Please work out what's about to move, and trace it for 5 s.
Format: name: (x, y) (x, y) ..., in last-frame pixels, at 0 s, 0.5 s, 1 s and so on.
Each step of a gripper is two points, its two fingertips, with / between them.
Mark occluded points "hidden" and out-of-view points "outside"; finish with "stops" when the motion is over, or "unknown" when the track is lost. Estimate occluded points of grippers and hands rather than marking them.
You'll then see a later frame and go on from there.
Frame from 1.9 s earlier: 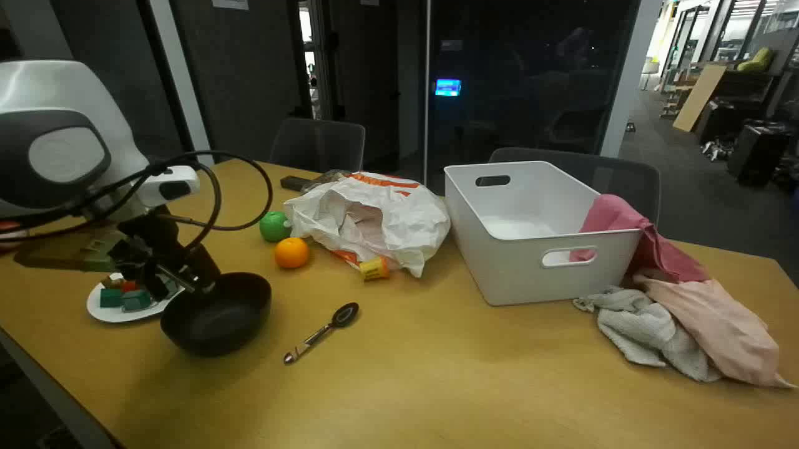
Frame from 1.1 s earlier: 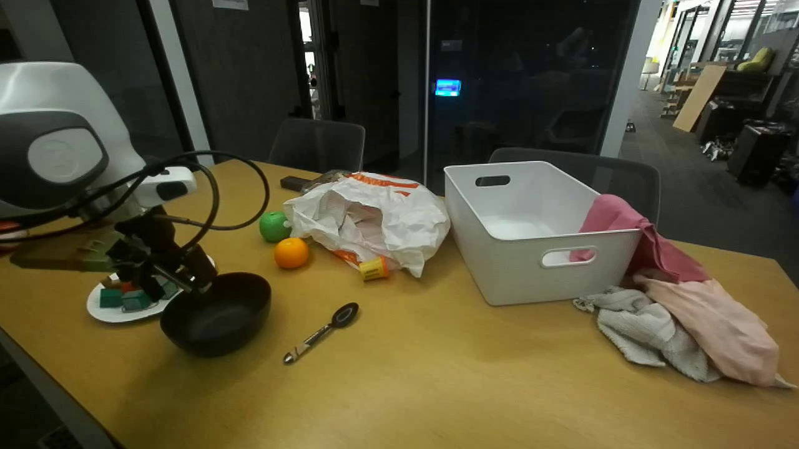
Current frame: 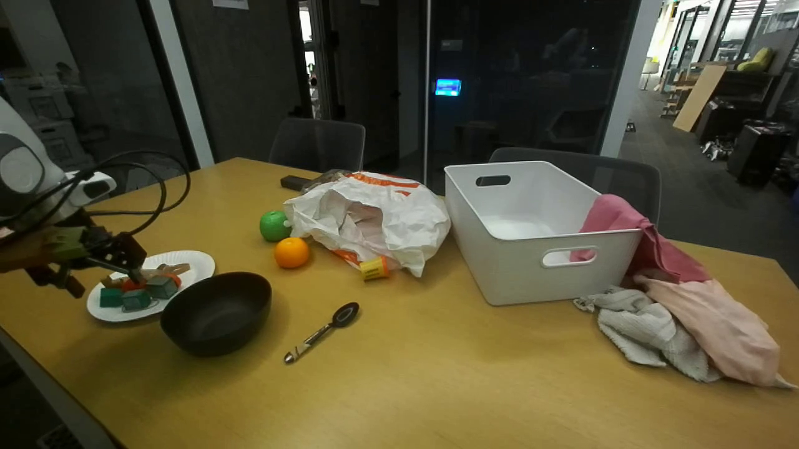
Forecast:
green cube: (111, 298) (111, 298) (111, 298) (118, 296) (121, 280) (152, 243) (211, 229) (242, 271) (196, 312) (231, 321) (233, 322)
red toy fruit: (134, 286) (134, 286) (134, 284) (147, 276) (149, 272) (143, 276) stops
gripper: (138, 281)/(84, 294) (132, 276)/(79, 292) (146, 283)/(95, 300) (143, 289)/(108, 301) (136, 283)/(115, 290) (155, 242)/(136, 250) (229, 209)/(212, 219) (252, 268)/(234, 277) (258, 288)/(223, 299) (194, 269)/(143, 281) (128, 274)/(72, 296)

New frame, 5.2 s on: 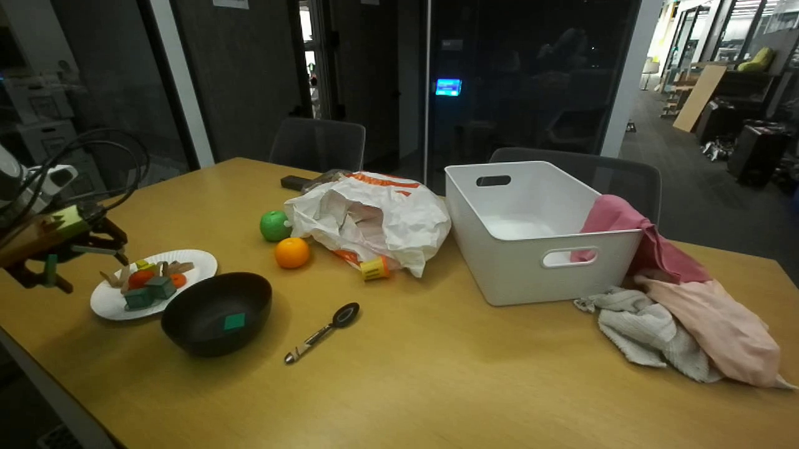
teal cube: (139, 298) (144, 297) (149, 295) (153, 287) (157, 264) (181, 238) (224, 248) (247, 298) (207, 326) stops
gripper: (125, 263)/(73, 288) (174, 265)/(131, 290) (179, 284)/(141, 305) (168, 289)/(149, 299) (163, 263)/(144, 272) (200, 215)/(184, 227) (247, 231)/(231, 242) (271, 276)/(248, 285) (249, 261)/(205, 275) (162, 266)/(111, 284) (131, 269)/(78, 286)

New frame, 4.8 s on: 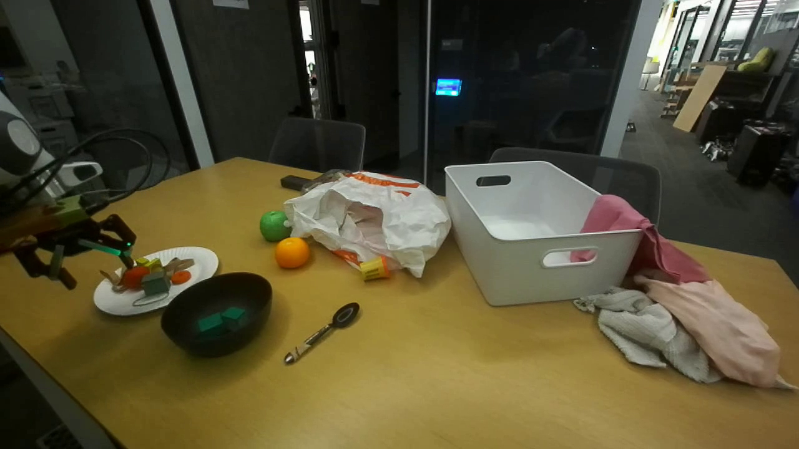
red toy fruit: (135, 277) (132, 277) (129, 277) (134, 268) (155, 239) (175, 211) (212, 191) (242, 232) (250, 274) (238, 315) (235, 323)
gripper: (131, 266)/(78, 285) (138, 272)/(87, 287) (144, 269)/(95, 286) (144, 275)/(118, 284) (142, 265)/(116, 274) (167, 217)/(145, 231) (229, 185)/(210, 201) (264, 225)/(242, 237) (273, 274)/(247, 281) (259, 283)/(220, 284) (220, 268)/(170, 274)

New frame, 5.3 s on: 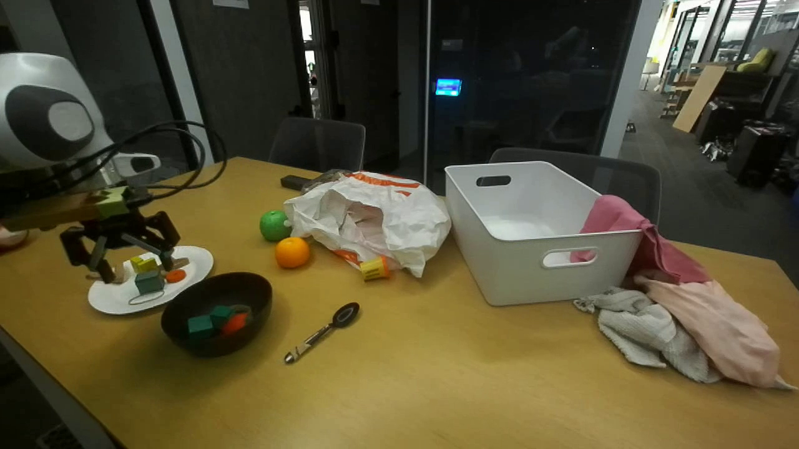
flat wooden piece: (174, 264) (174, 264) (174, 264) (174, 264) (174, 264) (173, 264) (172, 264) (171, 263) (171, 258) (171, 247) (191, 220)
white paper plate: (151, 279) (151, 279) (151, 279) (151, 279) (151, 279) (151, 279) (153, 279) (158, 276) (167, 272) stops
gripper: (170, 269)/(116, 280) (136, 268)/(81, 284) (153, 263)/(104, 281) (152, 255)/(105, 274) (173, 248)/(130, 267) (191, 259)/(147, 276) (183, 266)/(138, 281) (183, 263)/(154, 274) (172, 266)/(167, 268) (166, 252)/(162, 254) (192, 218)/(189, 220)

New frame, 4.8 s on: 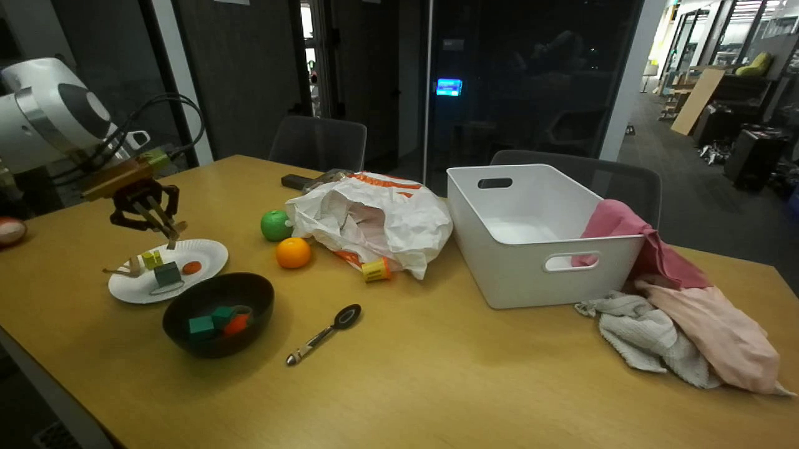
flat wooden piece: (175, 234) (215, 201) (237, 211) (238, 266) (252, 302) (246, 302) stops
gripper: (176, 234)/(172, 236) (218, 198)/(215, 200) (239, 210)/(235, 212) (240, 265)/(236, 267) (267, 288)/(244, 292) (284, 264)/(240, 269) (288, 241)/(245, 248) (307, 239)/(266, 241) (362, 258)/(320, 250) (366, 277)/(324, 267) (363, 312)/(320, 298)

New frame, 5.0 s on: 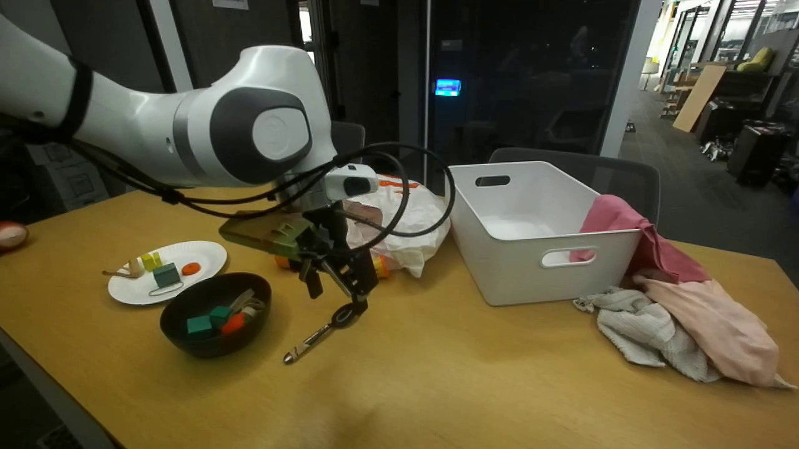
metal spoon: (322, 332) (322, 332) (322, 332) (322, 332) (322, 332) (329, 329) (337, 326) (350, 297) (349, 266) (307, 253) (260, 246)
gripper: (363, 312)/(320, 298) (335, 356)/(293, 334) (329, 360)/(287, 339) (324, 365)/(282, 346) (324, 357)/(293, 346) (318, 349)/(310, 346) (328, 349)/(319, 348) (356, 312)/(348, 316) (356, 272)/(350, 279) (315, 255)/(311, 265) (249, 226)/(244, 238)

